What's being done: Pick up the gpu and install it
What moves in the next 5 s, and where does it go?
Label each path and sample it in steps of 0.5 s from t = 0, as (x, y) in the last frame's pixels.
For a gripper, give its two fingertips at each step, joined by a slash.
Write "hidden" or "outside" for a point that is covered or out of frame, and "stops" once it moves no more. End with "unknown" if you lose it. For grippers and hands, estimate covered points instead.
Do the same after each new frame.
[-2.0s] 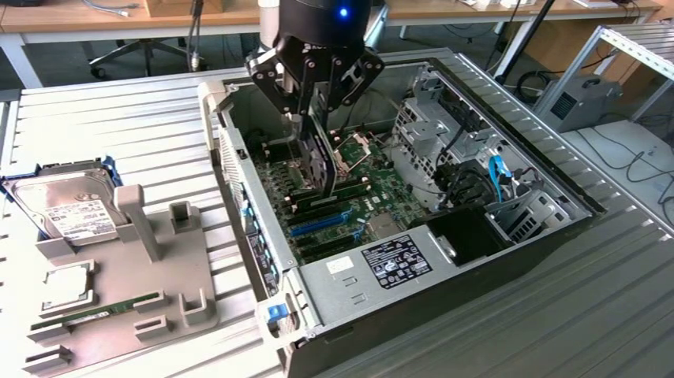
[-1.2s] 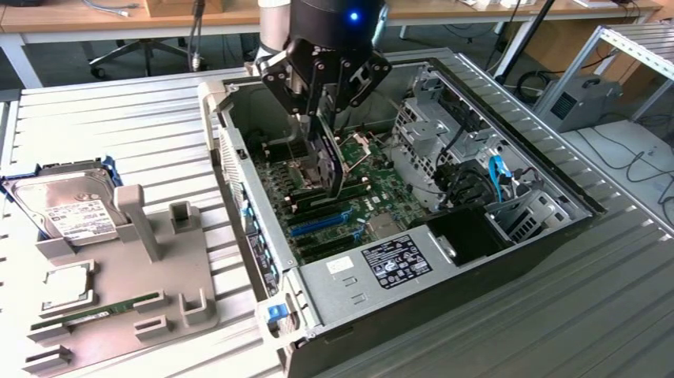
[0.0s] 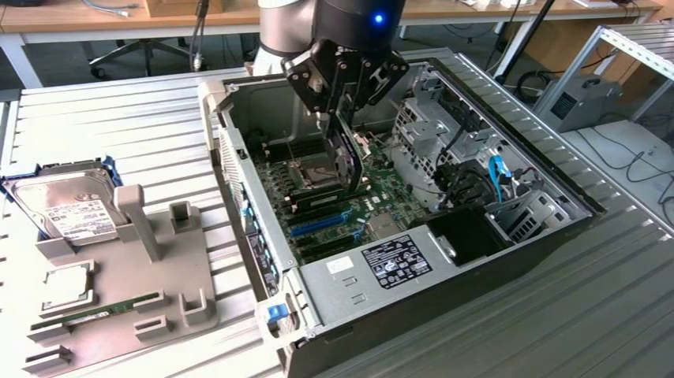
graphics card: (343, 145) (349, 144) (351, 143) (352, 142) (353, 141) (355, 138) (358, 135) (361, 131) (363, 128) stops
black robot gripper: (334, 139)/(347, 136) (339, 138)/(352, 135) (342, 137)/(355, 135) (342, 136)/(355, 134) (344, 135)/(356, 133) (347, 134)/(360, 131) (351, 132)/(363, 128) (355, 129)/(367, 126) stops

